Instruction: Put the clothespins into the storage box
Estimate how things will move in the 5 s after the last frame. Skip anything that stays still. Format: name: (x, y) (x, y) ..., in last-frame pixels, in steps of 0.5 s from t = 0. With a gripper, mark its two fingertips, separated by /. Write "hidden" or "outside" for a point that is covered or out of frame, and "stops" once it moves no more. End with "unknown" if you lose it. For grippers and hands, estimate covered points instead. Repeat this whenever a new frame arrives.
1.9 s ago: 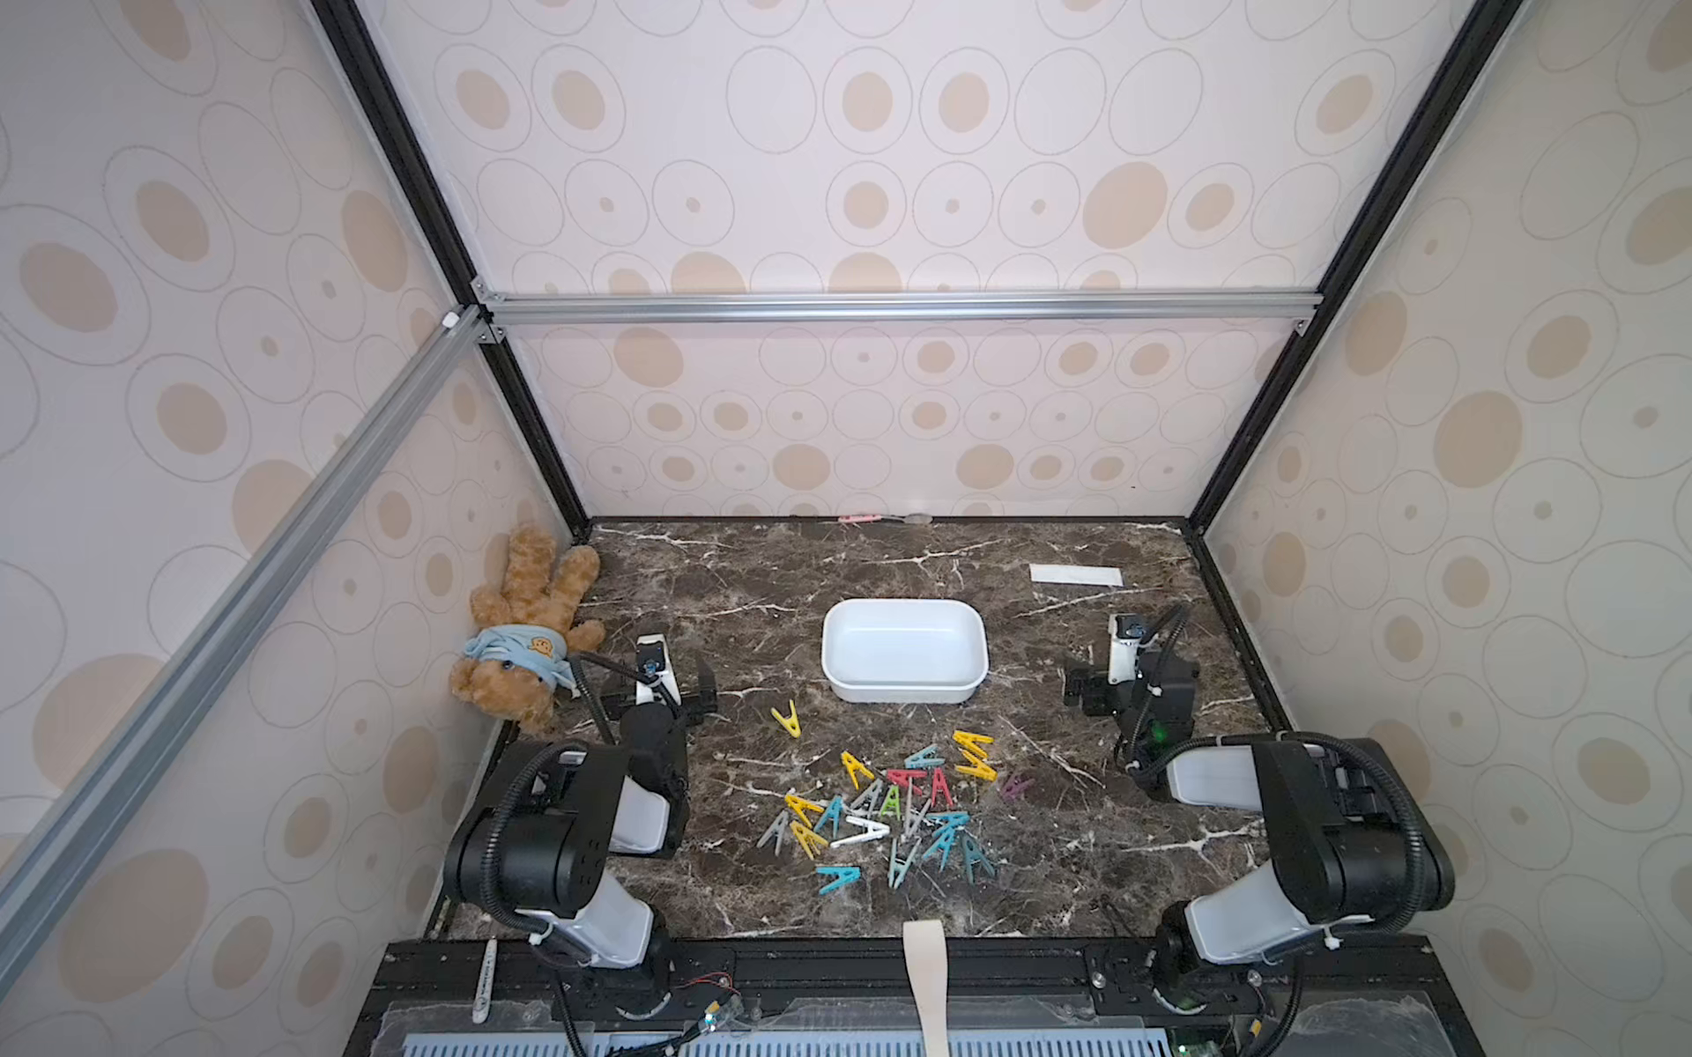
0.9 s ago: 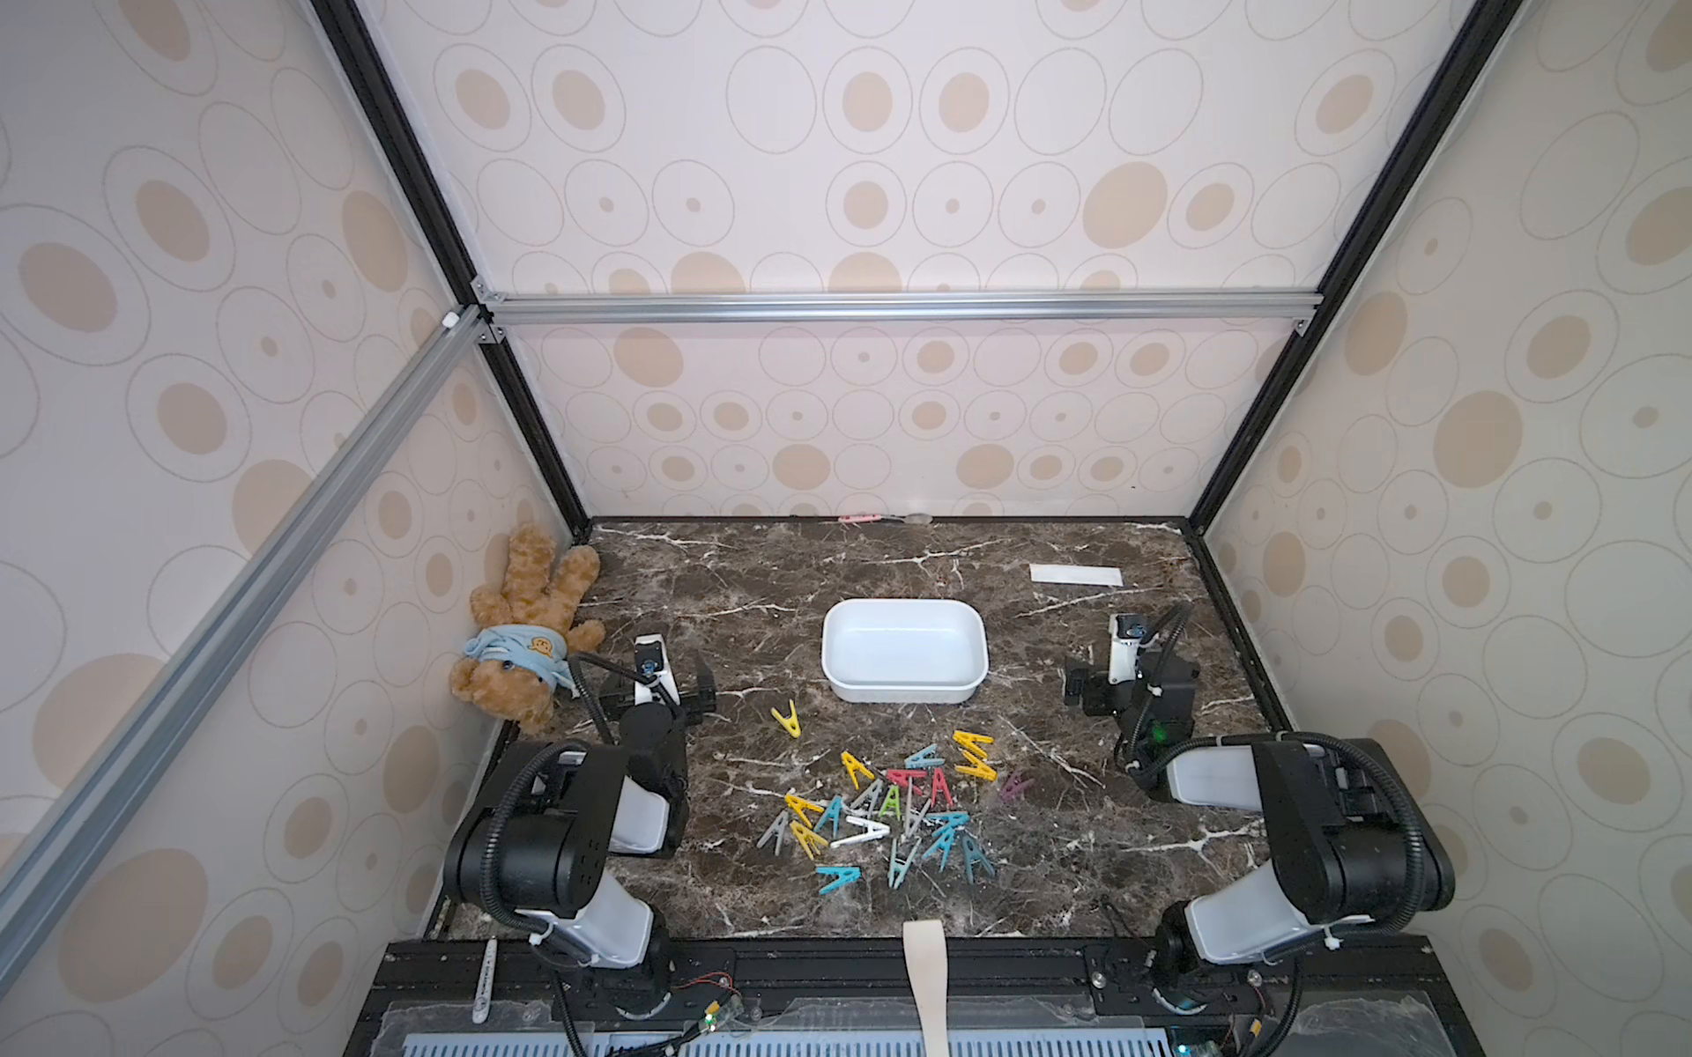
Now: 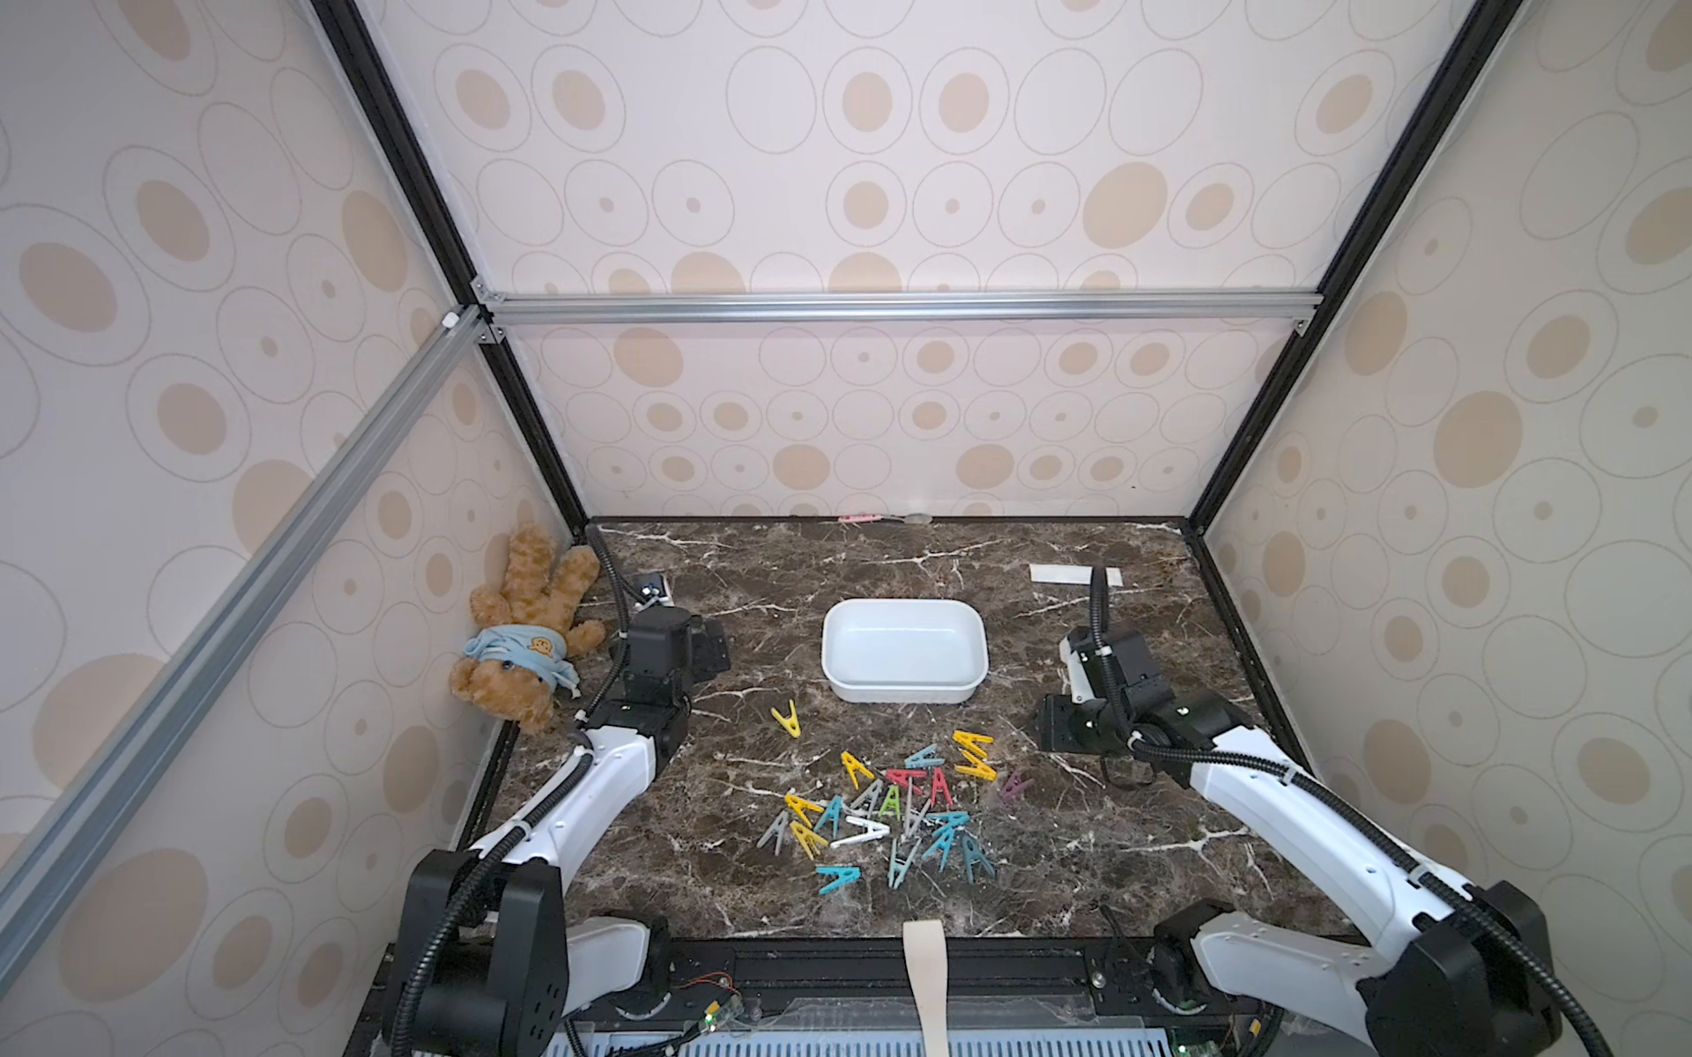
dark pink clothespin: (1018, 785) (1018, 785) (1018, 785) (1018, 785) (1018, 785) (1014, 773) (949, 661) (916, 643) (910, 653) stops
robot's left gripper: (649, 641)/(712, 624) (687, 652)/(746, 638) (688, 645)/(747, 630) (686, 641)/(745, 626) (685, 640)/(745, 625) (682, 641)/(742, 626) (702, 647)/(750, 633) (723, 670)/(758, 660) (746, 691)/(771, 682) (765, 712)/(782, 704) (771, 705)/(784, 698)
robot's right gripper: (1031, 722)/(1067, 725) (1003, 754)/(1027, 760) (998, 755)/(1020, 760) (997, 764)/(1017, 768) (1001, 771)/(1015, 773) (1006, 765)/(1008, 766) (938, 624)/(939, 624) (905, 635)/(905, 635) (899, 637)/(910, 637) (917, 609)/(929, 608) (923, 642)/(934, 641)

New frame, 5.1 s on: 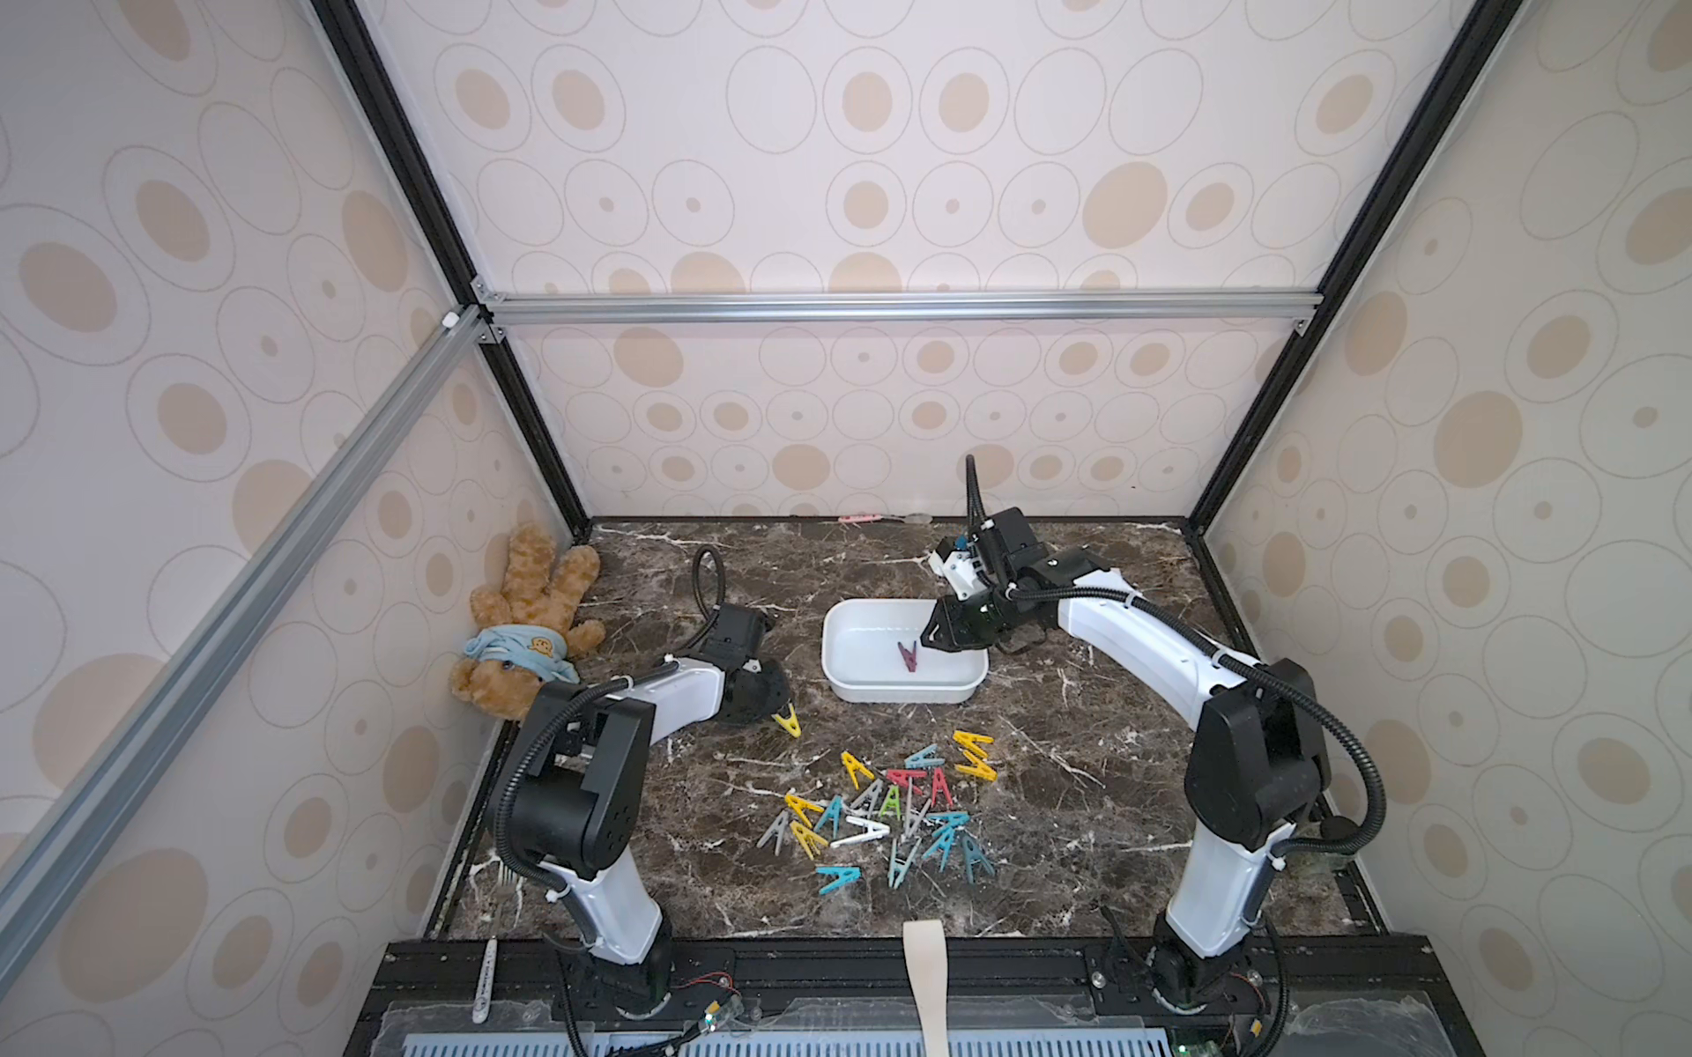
yellow clothespin: (788, 719) (788, 719) (788, 721) (791, 724) (791, 724) (792, 721) (813, 676) (875, 632) (891, 649) stops
robot's left gripper: (772, 705)/(784, 698) (775, 708)/(788, 701) (778, 710)/(786, 706) (779, 713)/(794, 706) (781, 715)/(790, 712) (784, 714)/(785, 713) (812, 655)/(813, 654) (878, 606)/(879, 606) (887, 632)/(889, 632) (884, 621)/(899, 619) (869, 594)/(887, 591)
robot's right gripper: (923, 641)/(933, 640) (927, 652)/(937, 651) (934, 653)/(945, 652) (937, 652)/(947, 651) (939, 651)/(950, 650) (942, 646)/(951, 645) (952, 644)/(962, 643) (989, 684)/(1000, 682) (994, 745)/(1009, 743) (983, 746)/(998, 743) (971, 761)/(986, 757)

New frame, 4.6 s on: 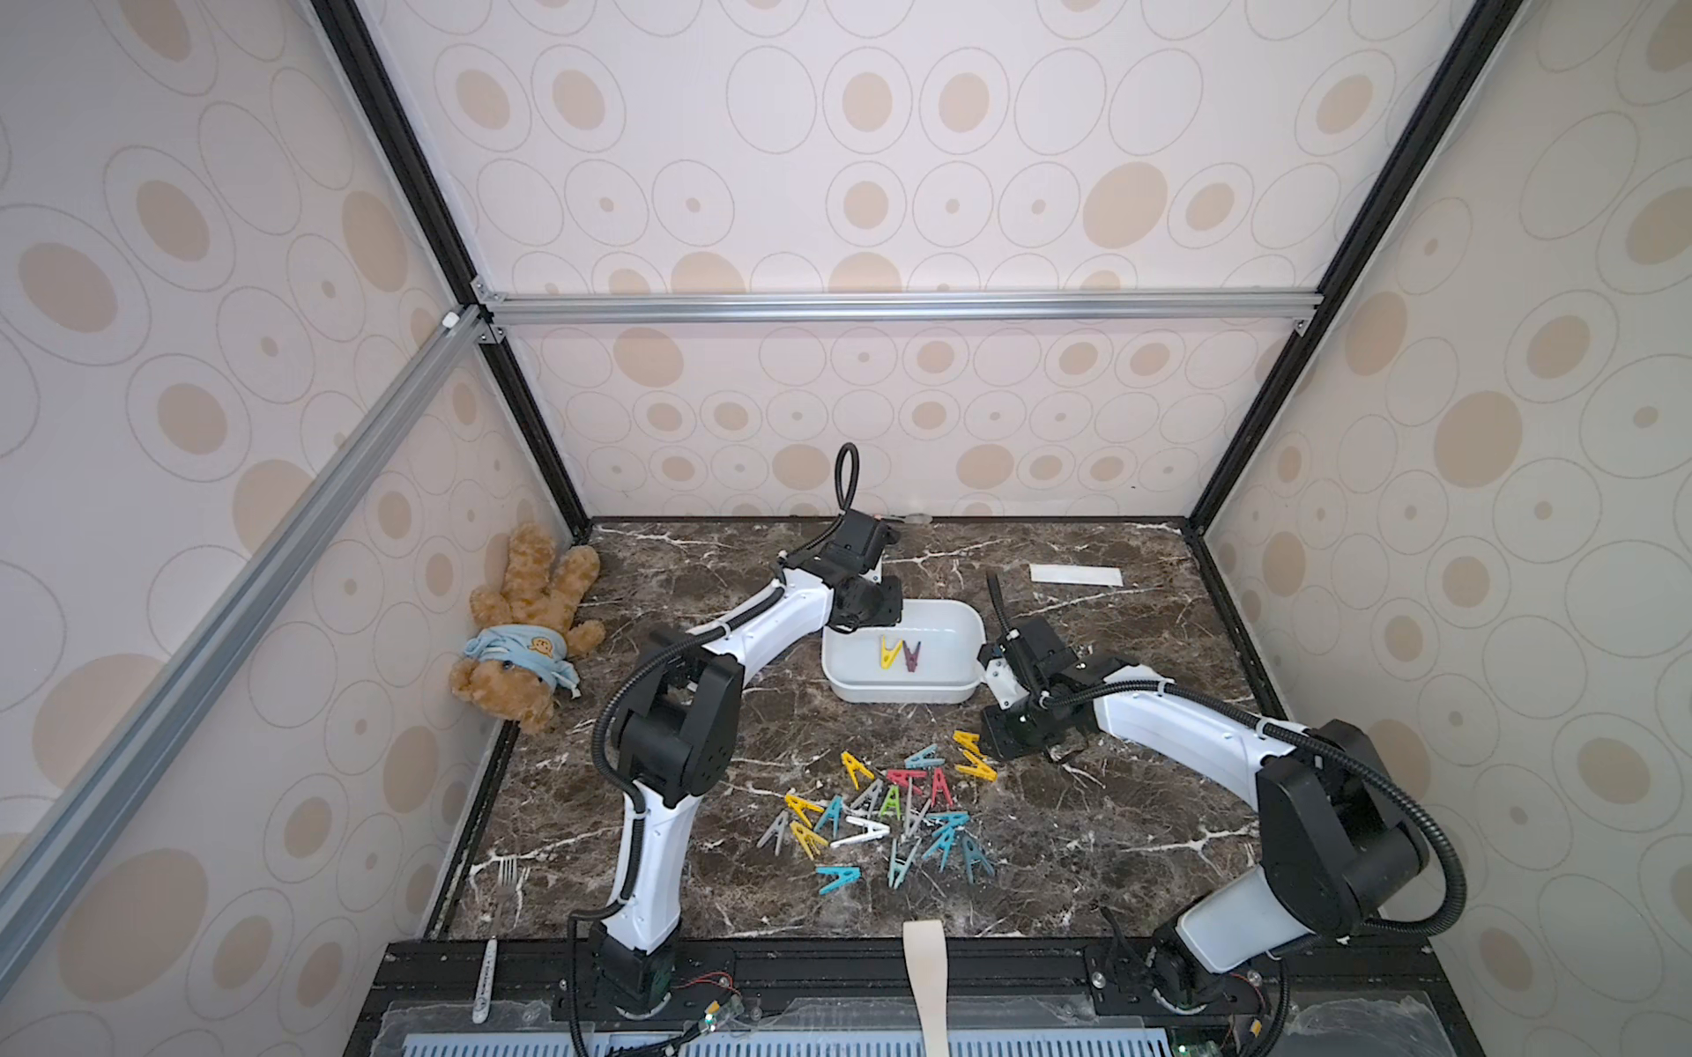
yellow clothespin: (976, 766) (976, 766) (975, 767) (974, 770) (973, 772) (975, 772) (977, 772) (971, 751) (951, 687) (942, 651) (943, 652)
robot's left gripper: (883, 611)/(899, 609) (866, 599)/(884, 597) (860, 611)/(878, 609) (854, 614)/(872, 612) (846, 609)/(864, 607) (839, 615)/(857, 613) (837, 617)/(854, 614) (830, 614)/(847, 611) (798, 633)/(815, 629) (772, 681)/(791, 676) (761, 703)/(786, 696)
robot's right gripper: (980, 748)/(994, 744) (969, 762)/(983, 758) (973, 769)/(984, 766) (973, 773)/(984, 771) (967, 760)/(974, 759) (971, 761)/(976, 760) (969, 764)/(970, 763) (978, 749)/(978, 749) (945, 646)/(946, 646) (938, 640)/(938, 640) (934, 639)/(942, 638)

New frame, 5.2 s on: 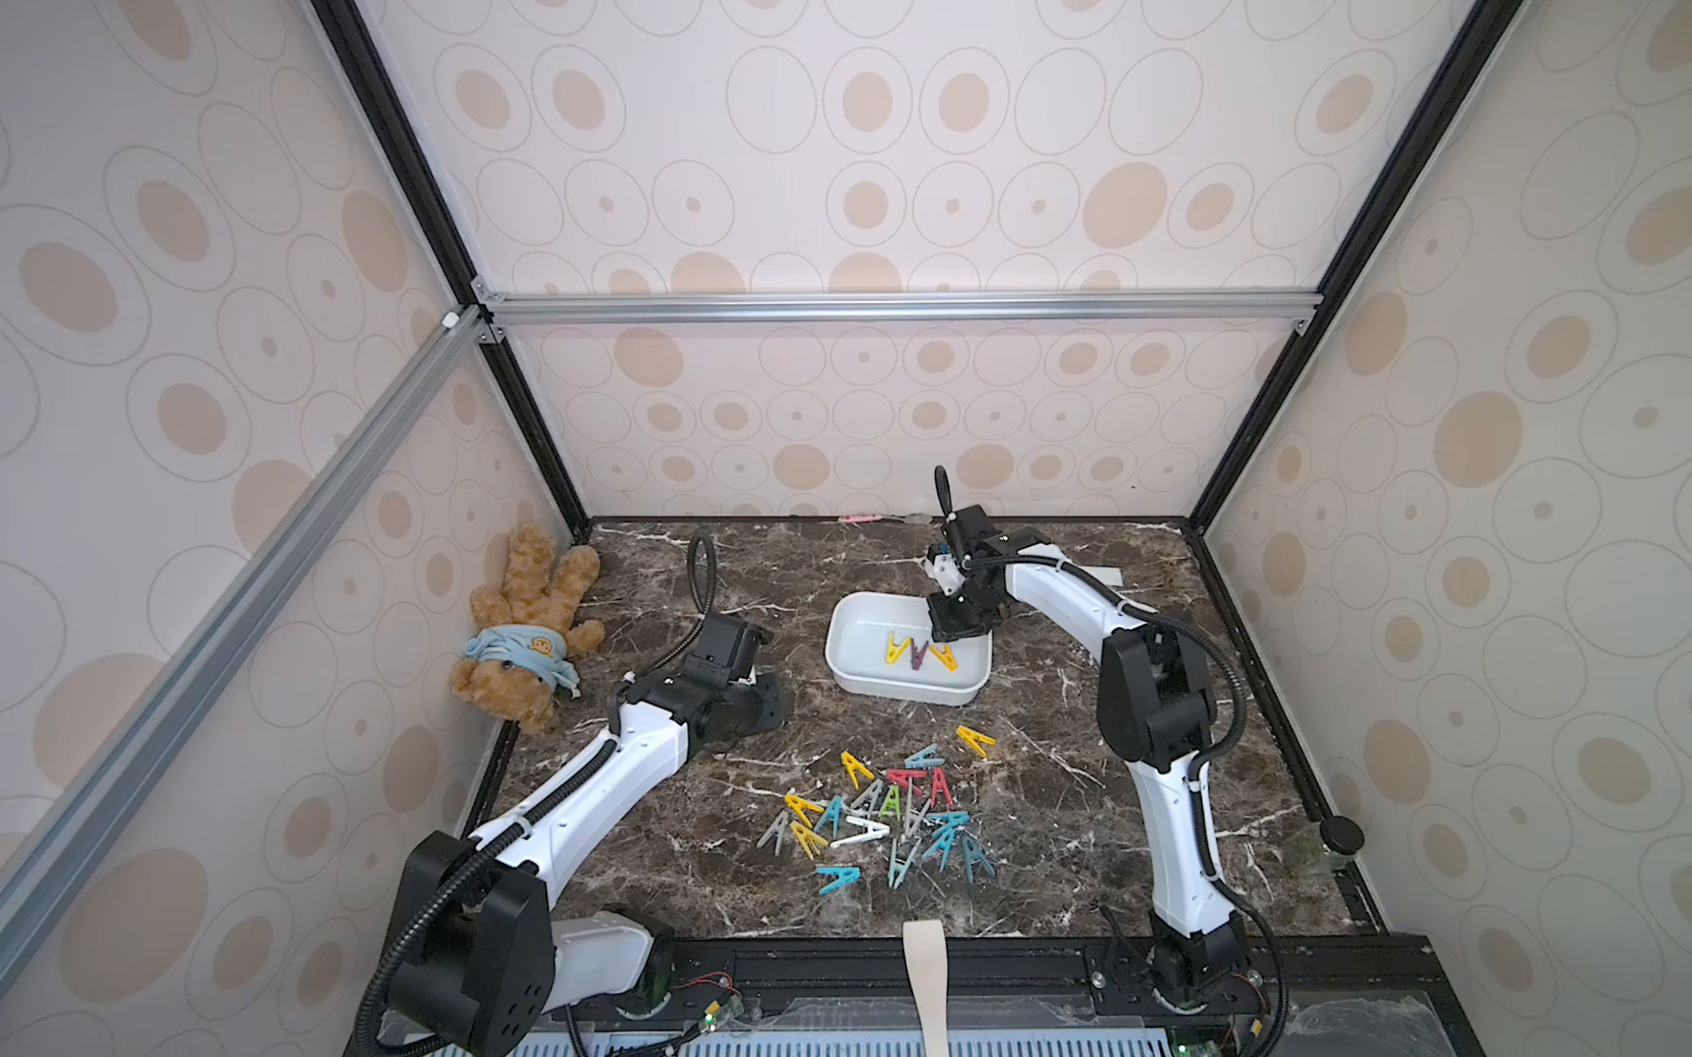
gray clothespin: (775, 830) (775, 830) (775, 830) hidden hidden hidden hidden hidden hidden hidden (872, 637)
robot's left gripper: (758, 712)/(784, 704) (786, 744)/(806, 738) (782, 803)/(798, 799) (776, 841)/(792, 837) (777, 843)/(788, 841) (784, 838)/(785, 838) (826, 720)/(826, 720) (898, 614)/(899, 614) (884, 635)/(885, 635) (867, 630)/(886, 628) (858, 616)/(878, 615)
robot's right gripper: (934, 637)/(945, 635) (931, 653)/(946, 649) (916, 688)/(928, 685) (911, 686)/(922, 683) (911, 685)/(922, 682) (912, 682)/(923, 679) (923, 677)/(934, 674) (962, 675)/(976, 671) (986, 725)/(1000, 721) (983, 725)/(998, 722) (978, 743)/(994, 738)

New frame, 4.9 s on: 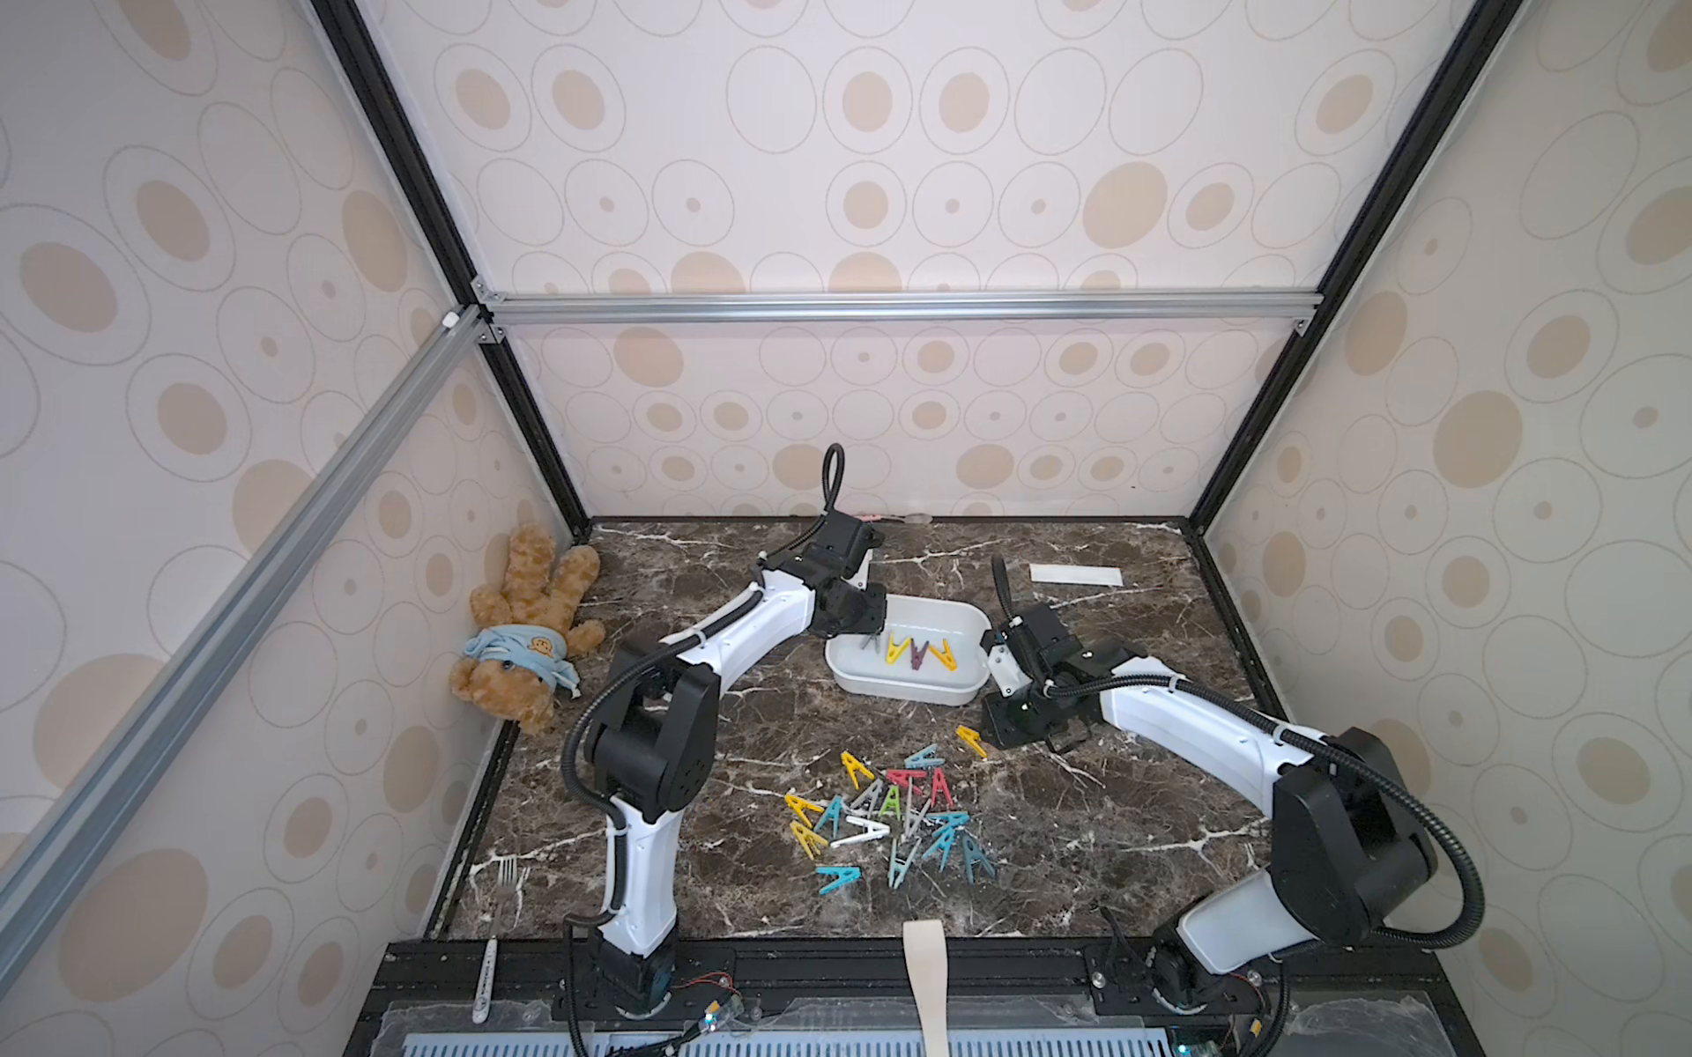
yellow clothespin: (976, 740) hidden hidden hidden hidden (923, 637) (921, 648) stops
robot's left gripper: (862, 619)/(882, 618) (839, 644)/(861, 642) (836, 644)/(858, 641) (832, 642)/(854, 640) (806, 648)/(830, 643) (772, 692)/(798, 685) (765, 712)/(794, 704) (785, 767)/(808, 762) (795, 820)/(816, 815) (794, 813)/(812, 810) (807, 794)/(809, 794)
robot's right gripper: (981, 735)/(997, 731) (975, 753)/(989, 748) (967, 752)/(979, 747) (970, 750)/(971, 749) (951, 702)/(951, 701) (925, 649)/(925, 649) (917, 647)/(926, 646) (925, 633)/(934, 631) (912, 662)/(918, 661) stops

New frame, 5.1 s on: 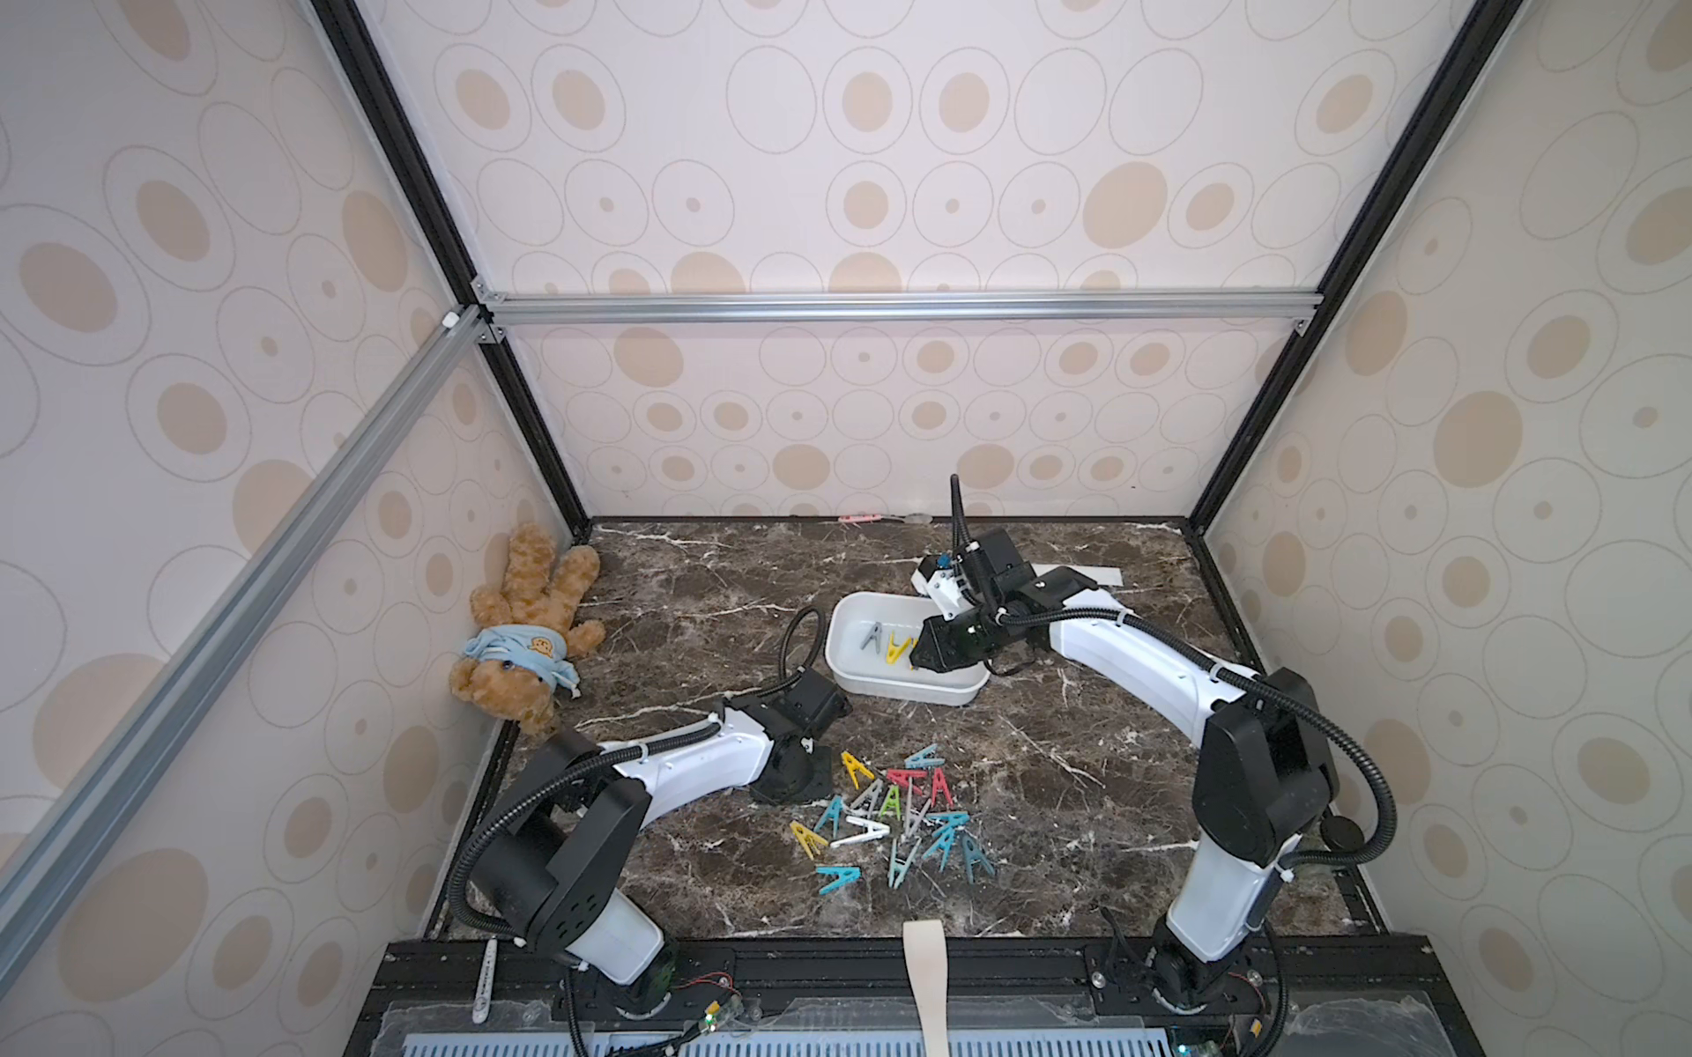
teal clothespin: (976, 859) (976, 859) (976, 859) (976, 859) (976, 859) (976, 859) (973, 859) (969, 859) (948, 770) (932, 672) (928, 642)
robot's left gripper: (808, 791)/(809, 791) (823, 714)/(823, 713) (881, 645)/(881, 644) (883, 640)/(896, 640) (875, 624)/(892, 624) (838, 662)/(859, 662) (832, 667)/(854, 666) (828, 670)/(850, 669) (814, 666)/(836, 664) (787, 685)/(808, 681) (776, 708)/(799, 703)
robot's right gripper: (912, 659)/(917, 658) (921, 652)/(927, 651) (962, 694)/(968, 692) (975, 727)/(983, 726) (969, 768)/(980, 765) (987, 857)/(1001, 849) (982, 870)/(994, 862) (986, 871)/(989, 869) (971, 830)/(971, 829) (946, 667)/(947, 667) (939, 656)/(940, 656)

